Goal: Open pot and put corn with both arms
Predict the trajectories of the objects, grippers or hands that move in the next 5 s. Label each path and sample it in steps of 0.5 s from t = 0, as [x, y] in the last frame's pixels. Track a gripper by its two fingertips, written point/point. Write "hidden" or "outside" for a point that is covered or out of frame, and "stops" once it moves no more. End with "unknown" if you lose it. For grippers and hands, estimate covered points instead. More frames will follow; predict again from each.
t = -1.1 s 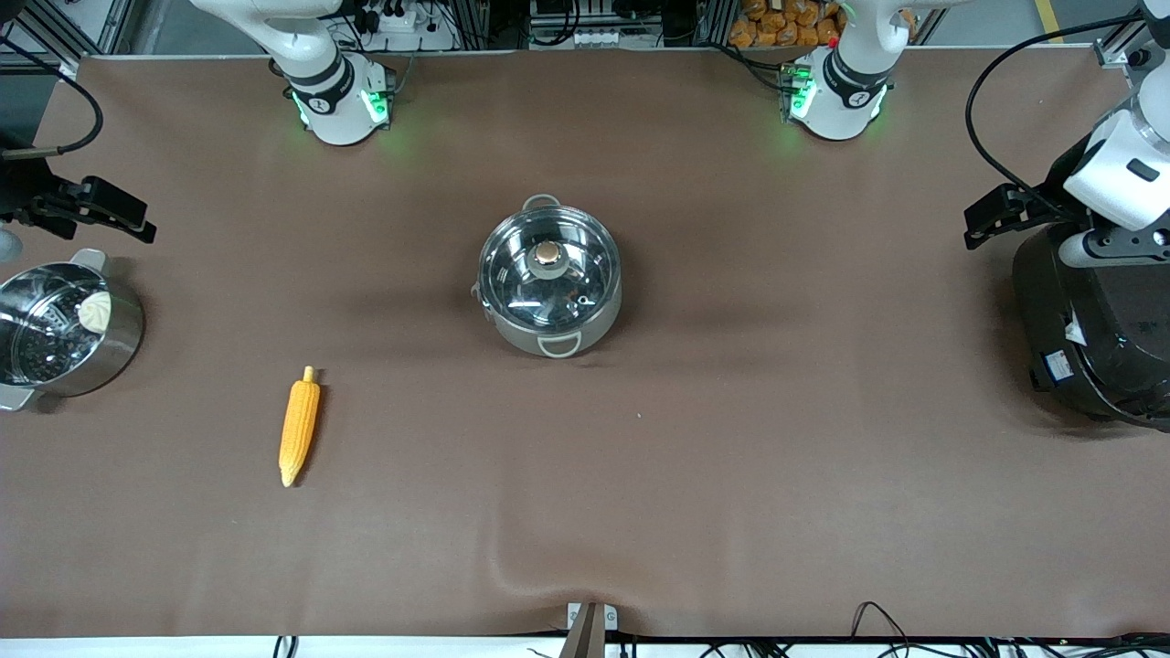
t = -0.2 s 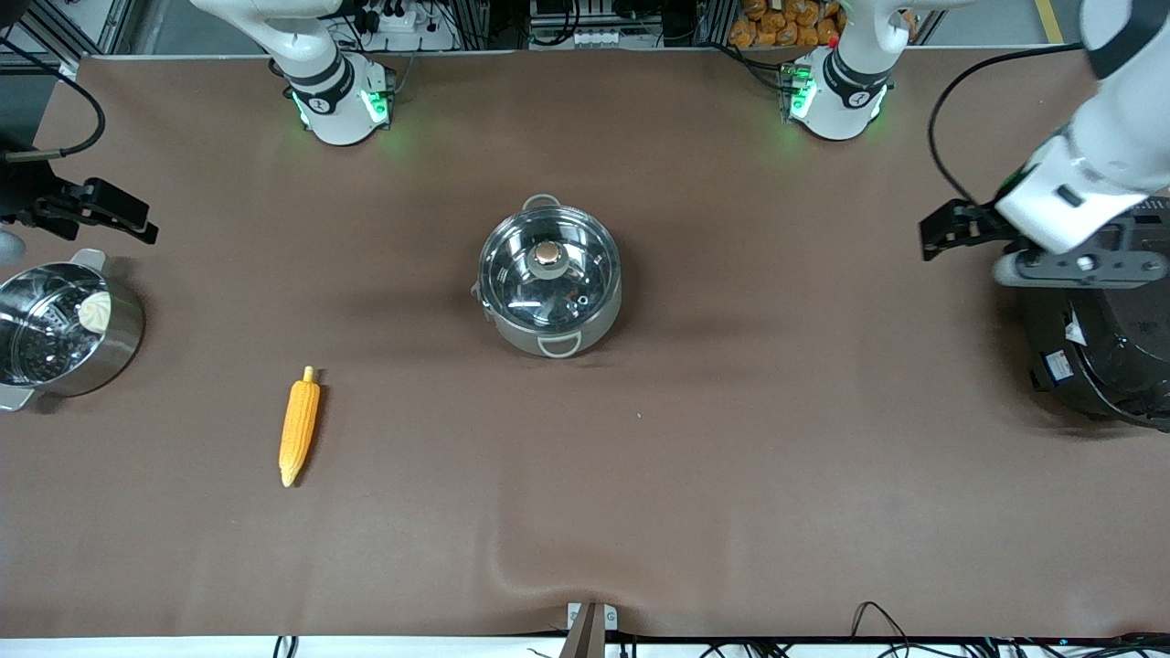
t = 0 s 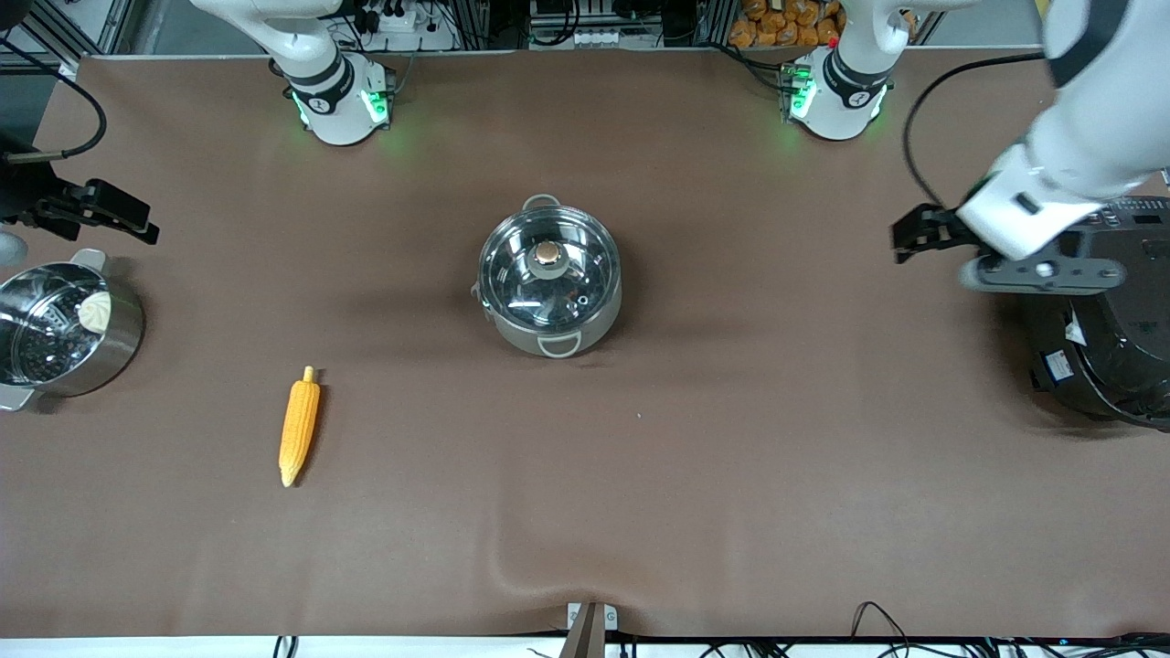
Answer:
glass pot lid: [548, 267] [548, 267] [548, 267] [548, 267] [548, 267] [548, 267] [548, 267] [550, 264] [590, 253] [688, 260] [811, 292]
yellow corn cob: [298, 426] [298, 426] [298, 426] [298, 426] [298, 426] [298, 426] [298, 426] [298, 426] [296, 429] [326, 422] [398, 397]
robot's left gripper: [897, 258]/[972, 261] [749, 268]/[817, 258] [601, 275]/[661, 259] [535, 275]/[586, 255] [524, 263]/[570, 244] [527, 263]/[568, 246] [532, 264]/[565, 250] [534, 263]/[560, 252] [559, 233]/[587, 220] [679, 247]/[708, 232] [808, 293]/[837, 281]
robot's right gripper: [81, 234]/[154, 237] [89, 241]/[161, 244] [100, 268]/[170, 272] [139, 319]/[204, 323] [219, 374]/[274, 376] [259, 419]/[310, 413] [265, 431]/[315, 422] [270, 426]/[319, 417] [286, 427]/[309, 421] [289, 434]/[311, 428] [389, 395]/[409, 384]

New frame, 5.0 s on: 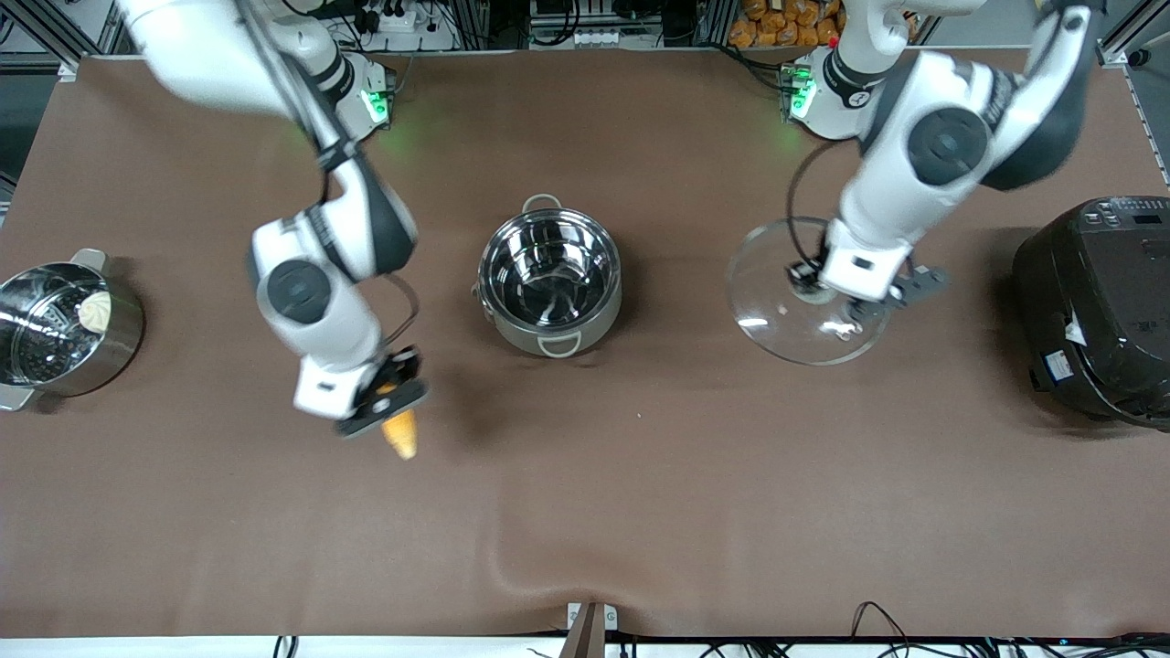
glass pot lid: [808, 291] [851, 316] [835, 326] stops
yellow corn cob: [391, 402] [490, 325] [537, 275] [545, 267] stops
robot's left gripper: [802, 289]/[830, 277] [853, 316]/[878, 307] [832, 324]/[855, 317] [830, 325]/[853, 318] [843, 346]/[889, 331] [917, 334]/[977, 319] [959, 290]/[1026, 276] [986, 266]/[1060, 252] stops
robot's right gripper: [381, 399]/[401, 388] [476, 326]/[494, 314] [526, 278]/[542, 267] [526, 273]/[541, 264] [532, 271]/[546, 261] [535, 275]/[549, 265] [528, 280]/[561, 255] [523, 286]/[562, 262] [400, 340]/[457, 318] [198, 346]/[266, 337] [125, 279]/[198, 275]

